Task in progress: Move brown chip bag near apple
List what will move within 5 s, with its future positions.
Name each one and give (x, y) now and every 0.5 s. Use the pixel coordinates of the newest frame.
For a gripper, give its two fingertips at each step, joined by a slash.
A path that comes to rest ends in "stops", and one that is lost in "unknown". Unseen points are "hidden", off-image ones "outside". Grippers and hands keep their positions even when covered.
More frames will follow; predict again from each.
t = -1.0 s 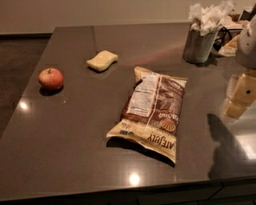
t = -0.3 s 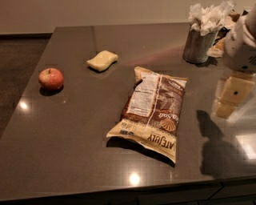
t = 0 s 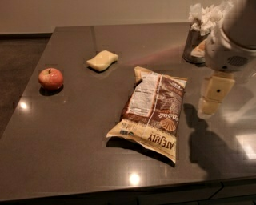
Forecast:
brown chip bag: (151, 112) (151, 112) (151, 112) (151, 112) (149, 112) (141, 111) (128, 109) (110, 100) (95, 94) (85, 96) (80, 96)
robot gripper: (204, 117)/(192, 54) (187, 112)/(174, 56) (174, 110)/(161, 63) (168, 111)/(157, 72) (160, 107)/(153, 82) (147, 101)/(145, 88) (129, 94)/(130, 88) (115, 86)/(116, 81) (100, 79)/(104, 75) (92, 81)/(95, 77) (86, 82)/(90, 78)

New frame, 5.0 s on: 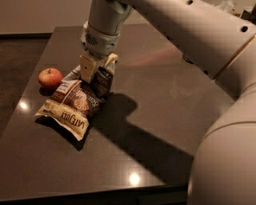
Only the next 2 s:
robot gripper: (86, 82)/(90, 78) (84, 82)/(88, 78) (82, 82)/(87, 78) (77, 84)/(94, 76) (62, 88)/(113, 70)

